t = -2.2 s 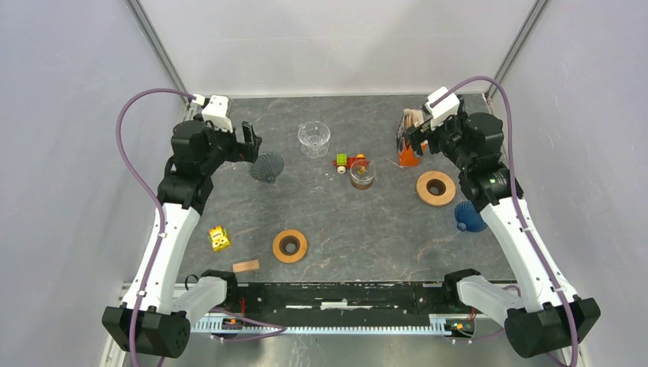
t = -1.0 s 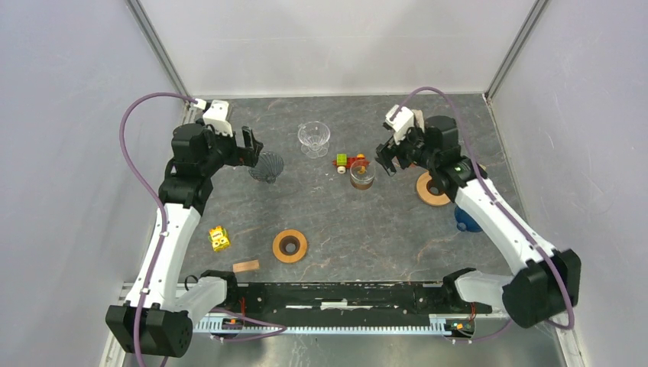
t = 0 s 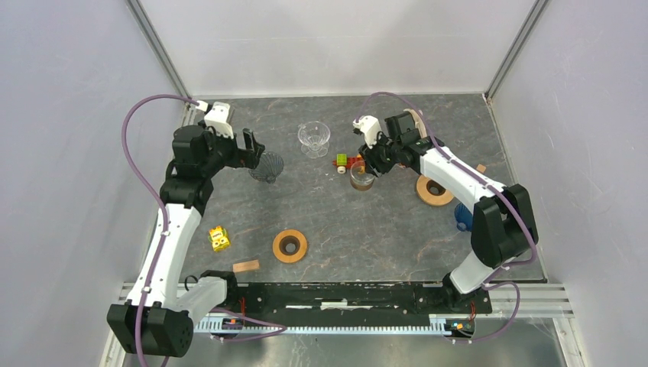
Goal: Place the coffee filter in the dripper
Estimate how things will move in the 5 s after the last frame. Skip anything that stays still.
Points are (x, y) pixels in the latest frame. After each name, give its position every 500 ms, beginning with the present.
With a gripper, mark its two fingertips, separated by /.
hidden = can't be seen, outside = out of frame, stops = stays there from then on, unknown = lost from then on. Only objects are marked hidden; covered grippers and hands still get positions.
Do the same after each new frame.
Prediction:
small glass carafe: (361, 175) (358, 190) (356, 198) (354, 200) (353, 206) (350, 212) stops
wooden ring holder: (290, 245) (290, 245) (290, 245) (290, 245) (290, 245) (290, 245) (290, 245) (290, 245) (290, 245) (298, 223) (319, 203)
robot's left gripper: (235, 140)/(263, 146) (240, 145)/(266, 155) (260, 171)/(280, 189) (266, 175)/(285, 194) (268, 181)/(286, 202) (270, 197)/(284, 220) (272, 208)/(285, 231) (280, 220)/(289, 244) (284, 231)/(288, 243) (289, 221)/(292, 230) (319, 175)/(323, 184)
robot's right gripper: (366, 170)/(372, 163) (363, 180)/(365, 177) (353, 186)/(353, 185) (351, 184)/(352, 183) (348, 194)/(349, 193) (344, 201)/(344, 200) (346, 200)/(351, 185) (362, 186)/(368, 169) (368, 188)/(375, 172) (378, 187)/(386, 171) (378, 189)/(381, 170)

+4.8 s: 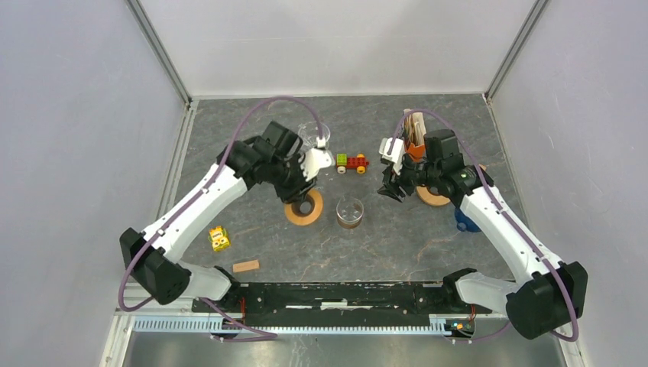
wooden ring holder: (304, 207) (338, 199) (349, 204) stops
robot's left gripper: (301, 191)/(304, 200) (336, 182)/(340, 190) (344, 192)/(348, 200) (343, 193)/(348, 201) (344, 194)/(349, 203) (340, 187)/(351, 207) (336, 176)/(349, 199) (325, 155)/(342, 180) (268, 144)/(295, 159) (254, 156)/(281, 168) (268, 160)/(292, 173)
robot's right gripper: (378, 190)/(383, 173) (383, 194)/(386, 173) (388, 210)/(390, 189) (388, 212)/(390, 192) (388, 213)/(390, 193) (390, 215)/(392, 195) (389, 214)/(393, 194) (388, 206)/(393, 185) (386, 200)/(391, 178) (394, 180)/(405, 159) (428, 171)/(446, 156)

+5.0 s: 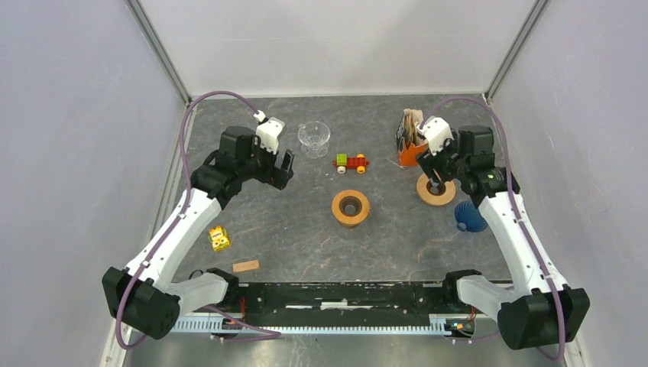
blue ribbed dripper: (471, 216) (471, 216) (471, 216) (467, 217) (442, 203) (410, 184) (381, 187) (369, 189) (361, 191) (360, 191) (359, 201)
robot's left gripper: (267, 159)/(292, 173) (270, 160)/(294, 174) (271, 161)/(295, 176) (272, 162)/(295, 176) (275, 157)/(298, 172) (295, 150)/(314, 168) (302, 153)/(320, 172) (301, 158)/(318, 176) (293, 163)/(311, 182) stops
robot's right gripper: (426, 170)/(444, 155) (460, 191)/(478, 180) (474, 215)/(490, 208) (471, 218)/(474, 217) (466, 198)/(466, 198) (417, 165)/(417, 165) (380, 176)/(380, 176) (368, 176)/(368, 176) (362, 178)/(362, 178) (359, 179)/(359, 179) (358, 191)/(358, 191)

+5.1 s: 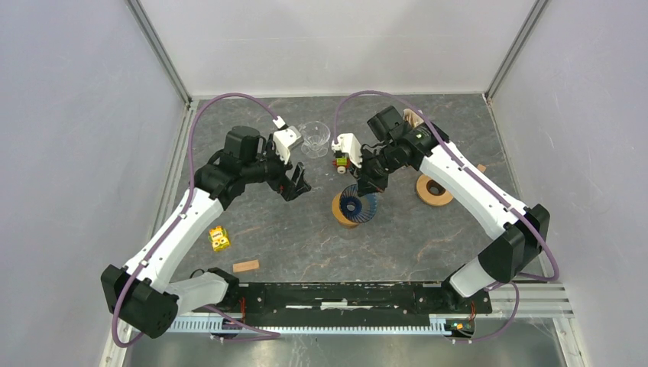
robot's left gripper: (293, 167)/(310, 187) (295, 169)/(311, 188) (299, 171)/(314, 191) (309, 177)/(322, 197) (330, 184)/(341, 199) (334, 187)/(343, 196) (337, 188)/(343, 193) (339, 189)/(342, 192) stops
robot's right gripper: (358, 192)/(358, 192) (357, 194)/(357, 194) (354, 195)/(356, 186) (356, 197)/(360, 176) (372, 202)/(377, 181) (370, 198)/(374, 184) (366, 197)/(368, 189) (365, 193)/(366, 188) stops

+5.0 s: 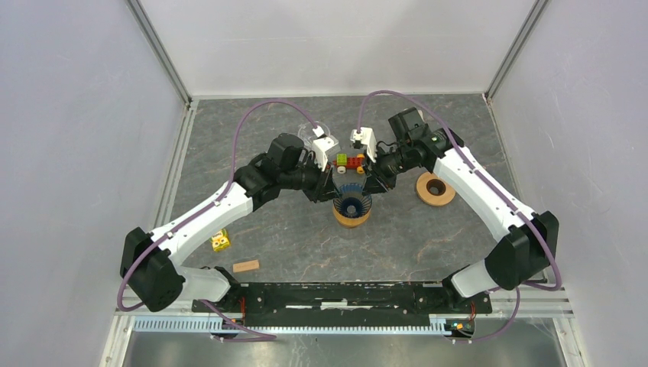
robot's right gripper: (361, 193)/(362, 190) (361, 193)/(362, 190) (360, 193)/(361, 190) (360, 193)/(361, 189) (359, 192)/(359, 188) (359, 190)/(359, 186) (361, 194)/(362, 188) (361, 195)/(362, 182) (363, 194)/(366, 179) (365, 190)/(369, 173) (364, 197)/(367, 178)

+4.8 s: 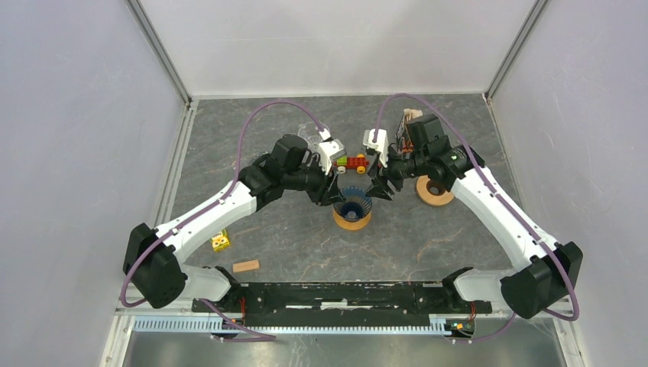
robot's left gripper: (341, 192)/(345, 199) (333, 182)/(344, 197) (329, 177)/(341, 193) (324, 173)/(339, 191) (314, 167)/(332, 184) stops
robot's right gripper: (365, 193)/(368, 174) (359, 199)/(361, 187) (358, 192)/(359, 188) (359, 195)/(363, 173) (397, 133)/(408, 122) (410, 121)/(418, 116) (413, 126)/(419, 123) (415, 129)/(418, 127) (415, 135)/(416, 134) (418, 129)/(418, 129) (419, 126)/(419, 126)

